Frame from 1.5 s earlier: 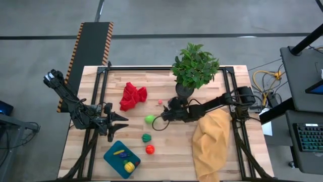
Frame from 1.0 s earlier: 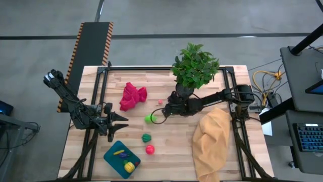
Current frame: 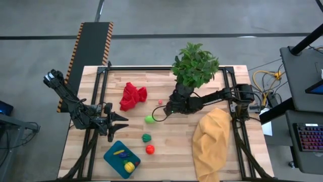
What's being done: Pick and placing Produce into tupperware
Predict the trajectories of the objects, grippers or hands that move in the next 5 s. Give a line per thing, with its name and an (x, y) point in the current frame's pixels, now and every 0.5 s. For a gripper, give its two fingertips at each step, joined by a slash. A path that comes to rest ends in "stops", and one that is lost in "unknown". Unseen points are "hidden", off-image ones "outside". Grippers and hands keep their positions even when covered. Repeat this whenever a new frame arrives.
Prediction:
pinkish-brown toy potato: hidden hidden hidden hidden hidden hidden hidden hidden hidden (160, 135) (146, 146)
robot's right gripper: (168, 104)/(174, 101) (167, 107)/(173, 103) (167, 106)/(173, 103) (168, 103)/(174, 100) (169, 101)/(174, 98) (170, 100)/(173, 98) (170, 101)/(172, 100) (169, 109)/(171, 108) (172, 119)/(173, 118) (158, 134)/(159, 131) (146, 146)/(146, 143)

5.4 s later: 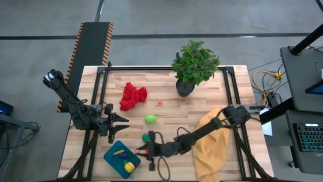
pinkish-brown toy potato: (136, 152) (130, 158) stops
robot's right gripper: (135, 153)/(135, 150) (128, 160)/(128, 158) (131, 164)/(131, 161) (131, 165)/(131, 159) (138, 154)/(138, 149) (164, 129)/(166, 126) (173, 126)/(176, 124) (162, 153)/(162, 152) (163, 140)/(163, 138) (163, 112)/(165, 108) (158, 104)/(164, 97)

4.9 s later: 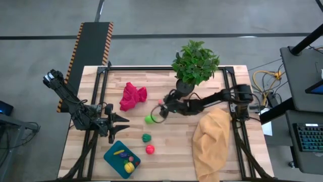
small pink toy fruit: (160, 102) hidden hidden hidden (154, 129) hidden hidden hidden (135, 159) stops
robot's right gripper: (159, 104)/(164, 97) (156, 103)/(161, 97) (158, 102)/(162, 99) (162, 101)/(163, 100) (156, 117)/(157, 116) (144, 144)/(144, 142) (129, 161)/(129, 159) (128, 166)/(128, 160) (137, 153)/(138, 147) (159, 150)/(158, 145) (182, 138)/(181, 133)

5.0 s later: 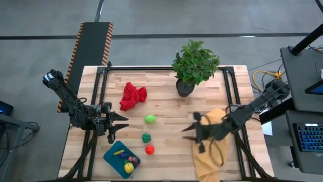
robot's left gripper: (128, 120)/(129, 125) (128, 120)/(128, 124) (133, 101)/(134, 105) (144, 93)/(146, 98) (153, 98)/(155, 105) (159, 99)/(160, 106) (155, 106)/(157, 116) (151, 110)/(154, 119) (149, 113)/(151, 122) stops
robot's right gripper: (182, 138)/(181, 133) (198, 124)/(198, 120) (206, 115)/(206, 110) (206, 115)/(206, 110) (206, 114)/(206, 110) (205, 114)/(206, 110) (205, 112)/(205, 108) stops

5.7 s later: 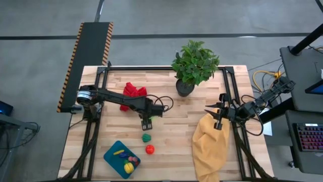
light green toy vegetable: (150, 118) hidden hidden hidden hidden hidden hidden hidden hidden hidden (117, 151)
robot's left gripper: (146, 113)/(147, 120) (140, 117)/(142, 123) (129, 130)/(133, 137) (119, 145)/(125, 150) (116, 151)/(121, 156) (113, 151)/(119, 156) (113, 151)/(118, 156) (114, 151)/(120, 158) (114, 151)/(120, 159) (134, 133)/(137, 142) (146, 121)/(148, 130)

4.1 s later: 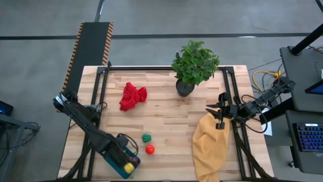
robot's left gripper: (114, 152)/(120, 159) (140, 128)/(143, 137) (147, 120)/(149, 130) (148, 125)/(149, 137) (147, 128)/(148, 140) (146, 131)/(147, 142) (146, 131)/(146, 142) (147, 131)/(147, 140) (147, 132)/(147, 138) (145, 130)/(145, 137) (140, 128)/(140, 135)

